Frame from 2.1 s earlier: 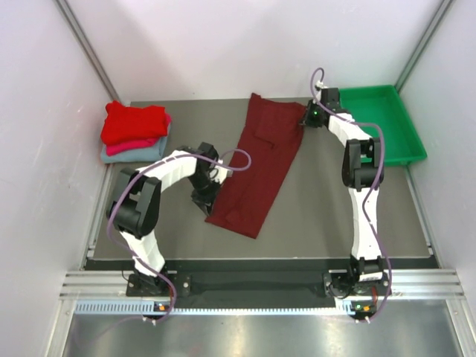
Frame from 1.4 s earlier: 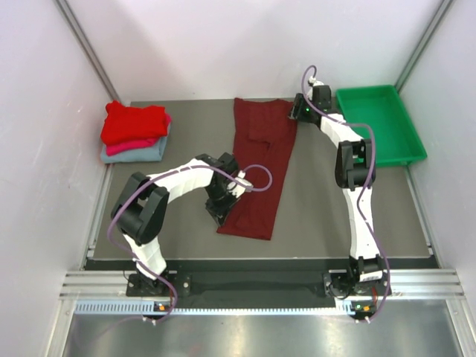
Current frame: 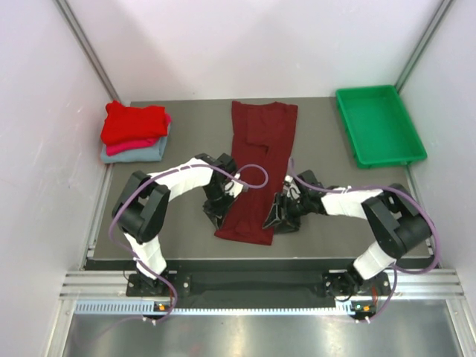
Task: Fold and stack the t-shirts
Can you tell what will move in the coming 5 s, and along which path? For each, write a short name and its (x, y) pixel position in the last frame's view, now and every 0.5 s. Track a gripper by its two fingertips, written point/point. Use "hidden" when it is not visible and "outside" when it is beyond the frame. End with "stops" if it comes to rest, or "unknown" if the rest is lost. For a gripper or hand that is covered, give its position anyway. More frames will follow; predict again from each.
maroon t-shirt: (260, 170) (260, 170) (260, 168) (261, 160) (261, 156) stops
robot's left gripper: (219, 229)/(219, 229) (220, 229)/(220, 229) (221, 227)/(221, 227) (232, 209)/(232, 209) (234, 190)/(234, 190) (233, 210)/(239, 212) (245, 217)/(253, 216) (253, 218)/(261, 220) (255, 210)/(261, 218) (250, 214)/(254, 223) (262, 207)/(265, 217)
robot's right gripper: (264, 226)/(273, 232) (266, 235)/(270, 237) (273, 236)/(273, 236) (286, 214)/(286, 214) (292, 183)/(292, 183) (290, 177)/(290, 177) (290, 179)/(290, 179) (290, 179)/(290, 179) (290, 178)/(290, 178) (294, 180)/(294, 180) (294, 180)/(294, 180)

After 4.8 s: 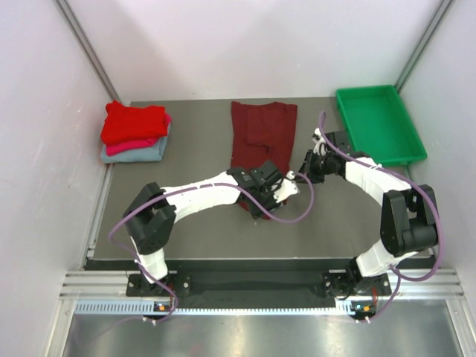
maroon t-shirt: (262, 154) (262, 154) (262, 154) (262, 153) (262, 151) (262, 148) (262, 145) stops
robot's left gripper: (258, 206)/(262, 216) (264, 208)/(267, 218) (264, 212)/(266, 221) (264, 219)/(264, 219) (257, 197)/(257, 197) (234, 175)/(234, 175) (234, 152)/(234, 152) (235, 135)/(235, 135) (239, 129)/(239, 129) (236, 126)/(238, 128) (229, 119)/(241, 125)
robot's right gripper: (294, 180)/(294, 180) (294, 180)/(294, 180) (294, 180)/(294, 180) (294, 180)/(294, 180) (296, 175)/(296, 175) (295, 165)/(295, 165) (288, 148)/(288, 148) (283, 143)/(283, 143) (283, 138)/(283, 138) (281, 140)/(286, 141) (278, 128)/(289, 130)

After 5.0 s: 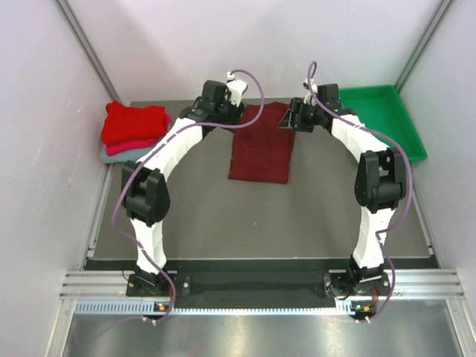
maroon t-shirt: (262, 142) (262, 142) (262, 142) (262, 142) (263, 143) (263, 149) (264, 160) (264, 156) (263, 149) stops
robot's left gripper: (227, 118)/(239, 125) (217, 159)/(229, 159) (221, 171)/(233, 168) (225, 174)/(235, 171) (235, 179)/(235, 178) (237, 185)/(237, 185) (238, 182)/(238, 182) (240, 169)/(240, 169) (236, 146)/(236, 146) (237, 123)/(243, 123) (223, 105)/(232, 104)
robot's right gripper: (279, 127)/(290, 129) (280, 162)/(291, 165) (281, 174)/(292, 179) (280, 174)/(288, 179) (285, 181)/(285, 181) (290, 180)/(290, 180) (296, 198)/(296, 198) (293, 167)/(293, 167) (287, 145)/(287, 145) (283, 133)/(286, 135) (284, 113)/(295, 116)

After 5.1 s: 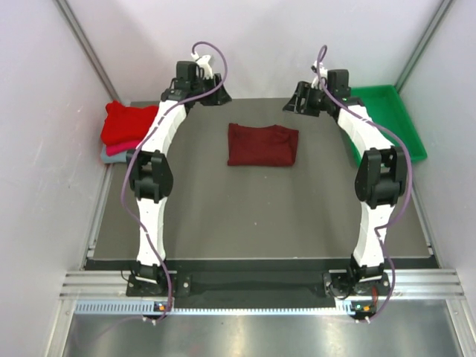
robot's left gripper: (222, 100)/(230, 100) (220, 124)/(226, 127) (226, 119)/(232, 120) (228, 119)/(234, 121) (229, 122)/(235, 123) (230, 125)/(236, 126) (229, 125)/(238, 126) (238, 128)/(241, 129) (237, 124)/(242, 125) stops
robot's right gripper: (284, 110)/(296, 112) (290, 127)/(298, 124) (283, 132)/(290, 128) (282, 138)/(288, 134) (285, 139)/(285, 139) (286, 123)/(286, 123) (283, 129)/(292, 126) stops

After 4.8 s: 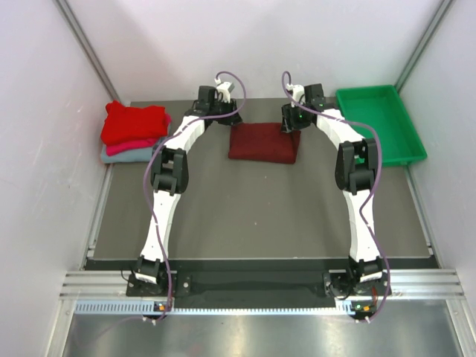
robot's left gripper: (237, 120)/(242, 121) (240, 122)/(240, 122) (240, 121)/(240, 121) (236, 115)/(236, 115) (219, 105)/(235, 108) (234, 137)/(243, 131) (256, 142)/(263, 136) (250, 152)/(256, 143) (248, 145)/(255, 135) (217, 130)/(226, 122) (222, 136)/(232, 130)
robot's right gripper: (281, 130)/(291, 128) (282, 130)/(291, 127) (282, 130)/(291, 127) (282, 131)/(292, 128) (284, 119)/(294, 116) (266, 143)/(272, 147) (265, 152)/(270, 158) (273, 154)/(278, 161) (288, 151)/(293, 159) (286, 133)/(292, 139) (274, 143)/(280, 149)

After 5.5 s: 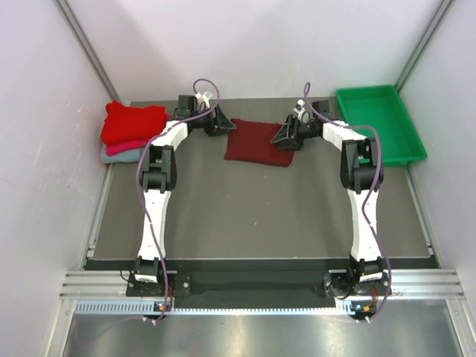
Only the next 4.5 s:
maroon t-shirt: (260, 142) (260, 142) (260, 143) (244, 144) (222, 145) (201, 139) (186, 127) (175, 117) (168, 107) (155, 106)
robot's left gripper: (228, 133)/(236, 128) (235, 136)/(239, 132) (237, 138)/(239, 136) (240, 141)/(240, 141) (209, 135)/(209, 135) (185, 131)/(185, 131) (172, 110)/(172, 110) (167, 97)/(167, 97) (159, 92)/(159, 92) (145, 88)/(145, 88)
robot's right gripper: (271, 143)/(277, 148) (270, 143)/(277, 148) (270, 143)/(276, 149) (271, 143)/(277, 148) (289, 131)/(296, 135) (290, 131)/(297, 136) (289, 133)/(296, 138) stops

